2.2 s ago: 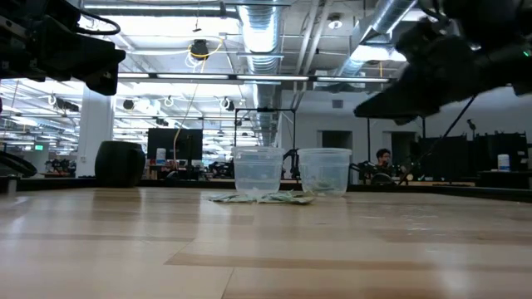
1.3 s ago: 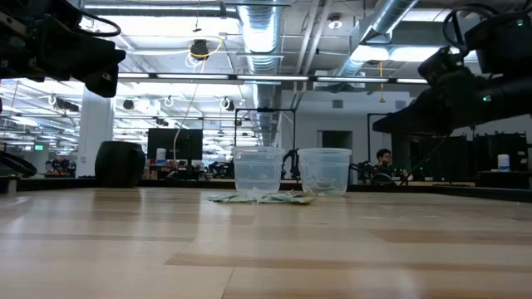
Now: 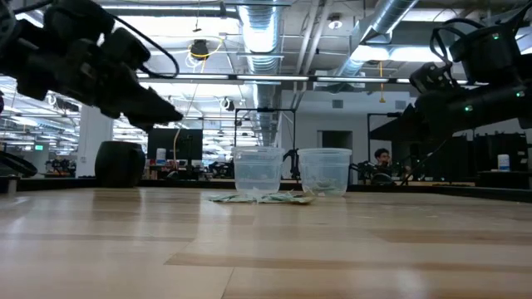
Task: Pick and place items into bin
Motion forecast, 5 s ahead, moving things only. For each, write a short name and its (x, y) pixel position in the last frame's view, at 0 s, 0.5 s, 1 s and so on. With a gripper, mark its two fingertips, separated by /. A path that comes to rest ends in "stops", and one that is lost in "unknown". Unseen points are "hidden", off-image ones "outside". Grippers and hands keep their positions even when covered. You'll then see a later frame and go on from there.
pale green sachet: (227, 199) (227, 199) (228, 198) (232, 198) (235, 198) (238, 198) (242, 178) (248, 146) (252, 135) (255, 155) (258, 175)
robot's left gripper: (185, 114)/(177, 108) (217, 140)/(212, 136) (221, 167)/(219, 166) (222, 178)/(221, 178) (220, 201)/(221, 202) (219, 207)/(219, 207) (219, 193)/(219, 193) (240, 116)/(240, 116) (245, 120)/(247, 120) (258, 123)/(257, 120) (249, 142)/(248, 141)

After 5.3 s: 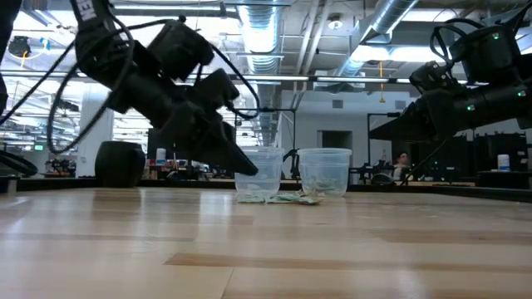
pale green sachet: (252, 199) (253, 199) (253, 199) (253, 200) (252, 200) (252, 200) (252, 199) (254, 196) (257, 190) (261, 185) (263, 181)
robot's left gripper: (259, 168)/(256, 168) (256, 188)/(254, 188) (247, 202)/(248, 200) (244, 205)/(244, 205) (246, 203)/(245, 203) (245, 205)/(243, 205) (237, 211)/(237, 211) (246, 186)/(246, 186) (244, 110)/(245, 111) (256, 113)/(261, 112) (276, 130)/(279, 130)

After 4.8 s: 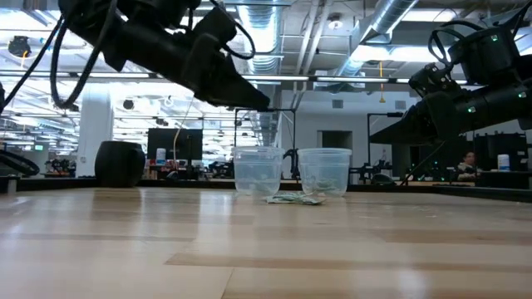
pale green sachet: (308, 200) (310, 201) (313, 201) (313, 200) (312, 200) (314, 200) (314, 200) (315, 199) (319, 186) (283, 127) (263, 131)
robot's left gripper: (267, 104)/(269, 101) (295, 163)/(300, 166) (303, 194)/(308, 200) (303, 200)/(304, 201) (304, 201)/(304, 202) (300, 203)/(303, 207) (296, 211)/(298, 214) (306, 205)/(306, 205) (330, 180)/(330, 180) (302, 116)/(302, 116) (257, 131)/(257, 131)

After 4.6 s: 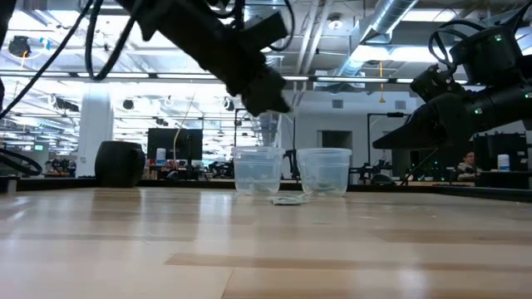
pale green sachet: (274, 113) (260, 135) (256, 181) (256, 181) (256, 181) hidden hidden hidden hidden hidden (256, 181)
pale green sachet: (288, 200) (288, 200) (288, 200) (288, 200) (288, 200) (289, 200) (290, 200) (291, 200) (293, 200) (285, 199) (276, 155)
robot's left gripper: (284, 107)/(284, 107) (257, 132)/(257, 132) (255, 131)/(259, 134) (284, 131)/(282, 132) (279, 142)/(277, 142) (287, 167)/(286, 169) (280, 188)/(282, 190) (280, 200)/(282, 203) (280, 204)/(280, 204) (275, 194)/(275, 194) (273, 147)/(273, 147)

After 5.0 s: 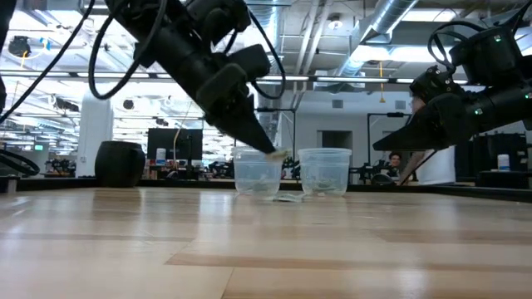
pale green sachet: (276, 155) (264, 139) (255, 130) (250, 145) (260, 179) hidden hidden hidden hidden hidden hidden
robot's left gripper: (273, 147)/(273, 147) (256, 115)/(256, 115) (247, 122)/(247, 122) (250, 116)/(253, 118) (293, 105)/(296, 103) (288, 177)/(291, 180) (274, 190)/(277, 194) stops

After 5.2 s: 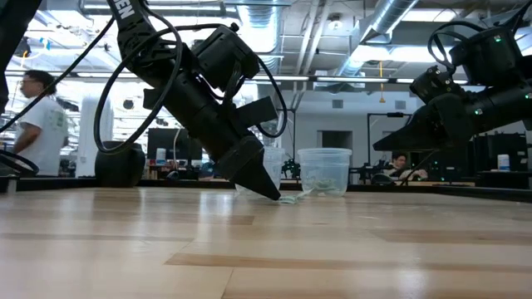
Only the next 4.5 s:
pale green sachet: (283, 199) (295, 199) (302, 200) (289, 185) (252, 149) (252, 150) (253, 152) (253, 159) (253, 170) (254, 179)
robot's left gripper: (274, 192)/(277, 195) (280, 209)/(283, 211) (284, 210)/(284, 210) (294, 171)/(294, 171) (256, 124)/(256, 124) (249, 125)/(249, 125) (248, 123)/(250, 127) (249, 121)/(256, 131) (316, 114)/(319, 116) (298, 142)/(302, 142)

